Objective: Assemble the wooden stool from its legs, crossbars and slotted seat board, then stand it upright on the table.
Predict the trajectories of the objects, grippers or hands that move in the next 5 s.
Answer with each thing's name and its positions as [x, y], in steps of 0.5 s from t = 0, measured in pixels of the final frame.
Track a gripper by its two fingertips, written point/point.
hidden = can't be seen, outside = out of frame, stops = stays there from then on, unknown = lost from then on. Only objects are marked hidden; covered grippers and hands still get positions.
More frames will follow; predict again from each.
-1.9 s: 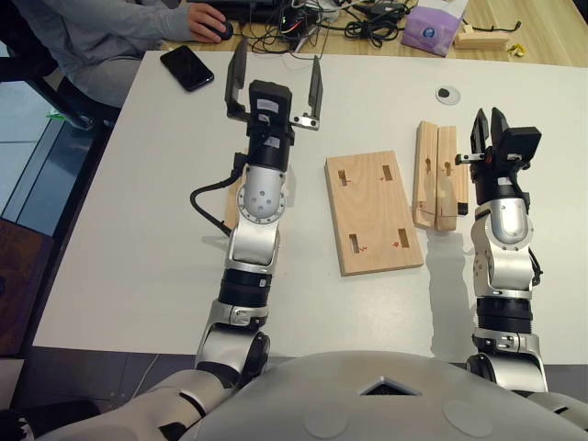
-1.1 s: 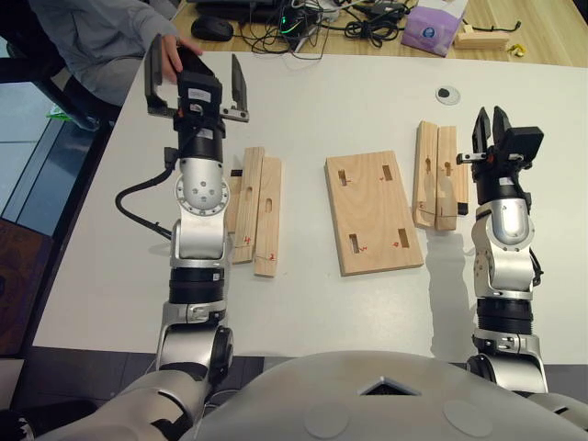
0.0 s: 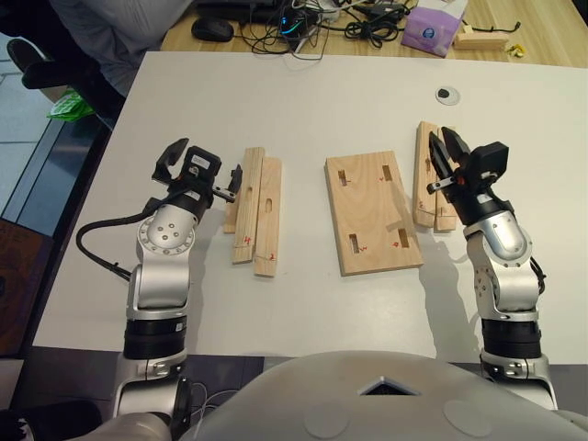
short wooden crossbar with black tip: [233, 201] [233, 201] [233, 201] [234, 202] [233, 203] [261, 172] [288, 141] [315, 109] [327, 116] [339, 122] [358, 128]
wooden leg marked 4: [248, 205] [248, 205] [248, 205] [266, 209] stops
wooden leg marked 2: [268, 217] [268, 217] [268, 217] [287, 218] stops
left gripper: [187, 139]/[239, 165] [198, 160]/[249, 187] [188, 162]/[239, 189] [210, 180]/[254, 208] [215, 210]/[246, 217] [245, 171]/[267, 178] [274, 132]/[289, 140] [304, 93]/[310, 101] [317, 99]/[321, 107] [330, 105]/[332, 113] [337, 113]/[337, 121]
right gripper: [431, 131]/[443, 127] [389, 152]/[399, 146] [393, 152]/[404, 147] [394, 155]/[405, 150] [396, 154]/[407, 150] [392, 130]/[402, 121] [389, 105]/[397, 92] [385, 80]/[391, 62] [367, 99]/[372, 82] [349, 117]/[352, 101] [344, 133]/[346, 118]

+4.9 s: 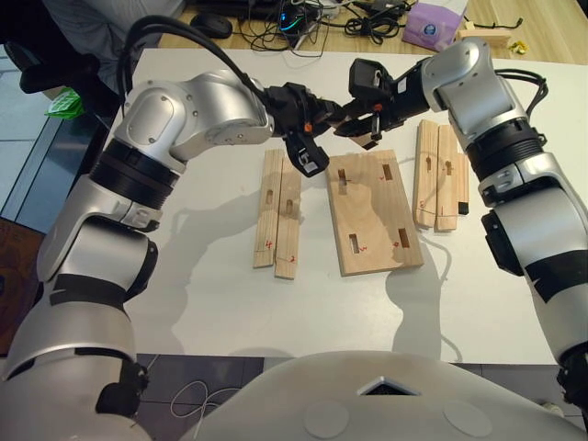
short wooden crossbar with black tip: [349, 127] [392, 133] [435, 139] [465, 140] [447, 129] [442, 129] [444, 133] [448, 134] [447, 131] [438, 135] [439, 135]
left gripper: [341, 109]/[341, 118] [323, 125]/[322, 137] [305, 141]/[302, 156] [291, 156]/[288, 174] [297, 166]/[293, 183] [300, 171]/[296, 188] stops
right gripper: [334, 132]/[336, 117] [380, 135]/[384, 124] [426, 138]/[431, 132] [458, 137]/[465, 135] [439, 123]/[448, 126] [435, 123]/[443, 125] [438, 127]/[446, 130] [441, 128]/[449, 131] [439, 126]/[447, 129] [431, 128]/[440, 131] [433, 128]/[442, 131]

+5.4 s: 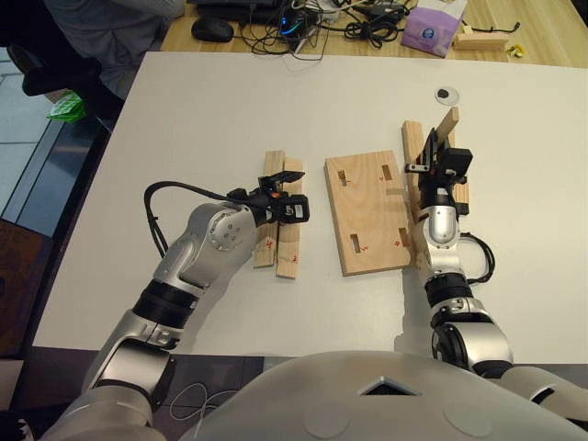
short wooden crossbar with black tip: [439, 136] [437, 133] [436, 135] [435, 137] [434, 138] [434, 138] [433, 138] [430, 137] [428, 135] [426, 133] [430, 131]
left gripper: [305, 173]/[300, 190] [306, 178]/[301, 195] [310, 181]/[305, 198] [314, 183]/[308, 200] [316, 183]/[310, 201] [315, 181]/[309, 200] stops
right gripper: [433, 129]/[442, 131] [429, 128]/[438, 130] [439, 107]/[455, 110] [450, 87]/[471, 89] [438, 84]/[465, 80] [411, 115]/[439, 102] [439, 162]/[465, 162] [433, 157]/[459, 157] [428, 151]/[453, 151] [422, 147]/[447, 148] [417, 149]/[441, 148]

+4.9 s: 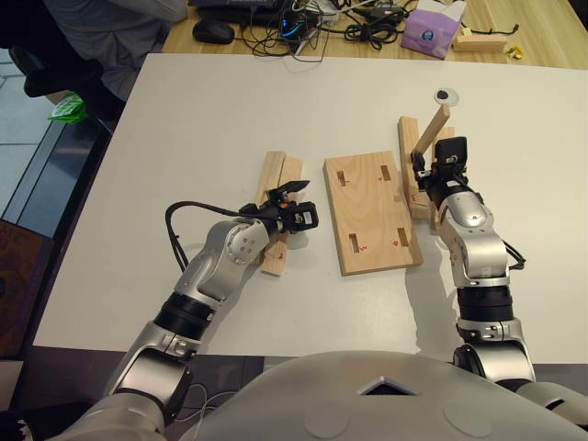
short wooden crossbar with black tip: [431, 132] [427, 124] [431, 123] [425, 123] [435, 112] [421, 60] [377, 65] [365, 75] [345, 67] [315, 67] [326, 76]
wooden leg marked 3: [414, 167] [413, 159] [414, 159] [416, 158] [422, 141] [392, 77] [350, 74] [334, 76] [298, 72] [254, 70] [266, 81]
slotted wooden seat board: [372, 212] [372, 212] [372, 212] [372, 212] [372, 212] [372, 212] [372, 212] [372, 212] [372, 212] [371, 212] [364, 195]
left gripper: [310, 181]/[305, 200] [311, 182]/[306, 200] [312, 182]/[307, 200] [317, 182]/[311, 202] [314, 175]/[321, 199] [275, 38]/[298, 55] [300, 24]/[317, 23] [303, 27]/[317, 13] [265, 23]/[278, 7] [223, 28]/[236, 11] [236, 38]/[250, 24]
right gripper: [415, 152]/[440, 151] [423, 141]/[447, 139] [416, 141]/[440, 139] [418, 136]/[430, 134] [424, 124]/[435, 124] [400, 69]/[418, 68] [355, 73]/[377, 68] [348, 95]/[370, 81] [378, 143]/[402, 116] [400, 231]/[416, 207] [376, 265]/[374, 256]

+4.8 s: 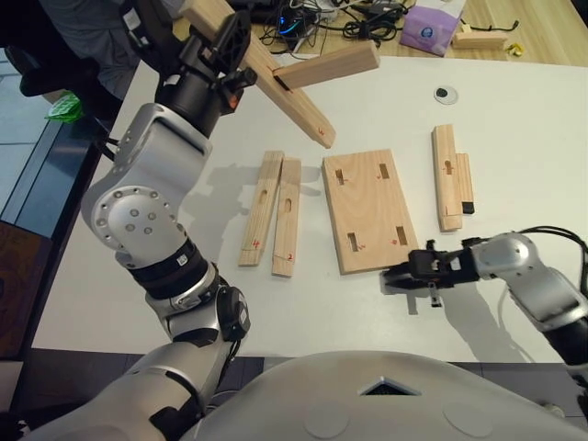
short wooden crossbar with black tip: [327, 65] [324, 92] [330, 110] [326, 93] [323, 102] [326, 110] [330, 115] [333, 119] [328, 119] [322, 122] [319, 125]
wooden leg marked 3: [264, 71] [270, 95] [280, 113] [273, 89] [273, 89] [276, 93] [280, 97] [284, 101] [279, 106] [276, 103] [274, 105]
wooden leg marked 4: [261, 208] [263, 207] [263, 208] [256, 209] [254, 209] [254, 209] [254, 209] [254, 209] [254, 209] [248, 210] [243, 211]
wooden leg marked 2: [287, 216] [288, 215] [288, 216] [279, 214] [277, 213] [277, 213] [277, 213] [277, 213] [277, 213] [271, 211] [266, 209]
slotted wooden seat board: [370, 211] [354, 169] [342, 145] [334, 143] [332, 142] [333, 142] [334, 142] [334, 143] [334, 144] [328, 142] [323, 140]
left gripper: [233, 28]/[246, 12] [240, 53]/[255, 42] [252, 72]/[269, 64] [249, 50]/[266, 40] [253, 50]/[270, 42] [259, 55]/[276, 48] [264, 60]/[282, 53] [271, 64]/[289, 59] [261, 71]/[278, 65] stops
right gripper: [384, 283]/[382, 273] [364, 239]/[362, 230] [376, 219]/[374, 211] [384, 221]/[382, 212] [382, 220]/[381, 211] [381, 219]/[379, 211] stops

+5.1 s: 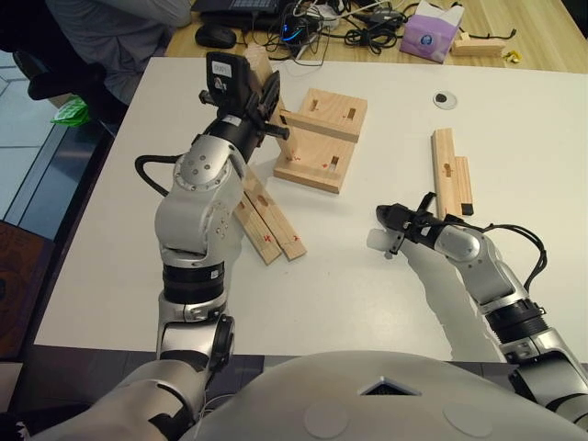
short wooden crossbar with black tip: [319, 126] [354, 134] [366, 131] [373, 125] [381, 119] [387, 115] [391, 117] [395, 119] stops
wooden leg marked 3: [274, 107] [313, 107] [323, 104] [330, 99] [336, 93] [341, 92] [344, 96] [347, 100] [349, 102] stops
slotted wooden seat board: [322, 140] [360, 146] [369, 145] [375, 143] [381, 141] [385, 140] [387, 140] stops
left gripper: [261, 74]/[278, 71] [305, 77]/[322, 78] [313, 71]/[332, 72] [322, 44]/[353, 44] [330, 16]/[373, 17] [309, 10]/[360, 11] [244, 36]/[294, 37] [179, 62]/[229, 63] [157, 102]/[204, 106] [200, 164]/[241, 175] [223, 204]/[259, 215]
right gripper: [379, 217]/[377, 208] [378, 216]/[376, 206] [374, 213]/[372, 204] [373, 213]/[371, 204] [373, 213]/[371, 204] [374, 213]/[372, 204] [379, 212]/[377, 203] [384, 211]/[381, 202] [390, 215]/[387, 206] [397, 226]/[395, 217] [399, 228]/[397, 219]

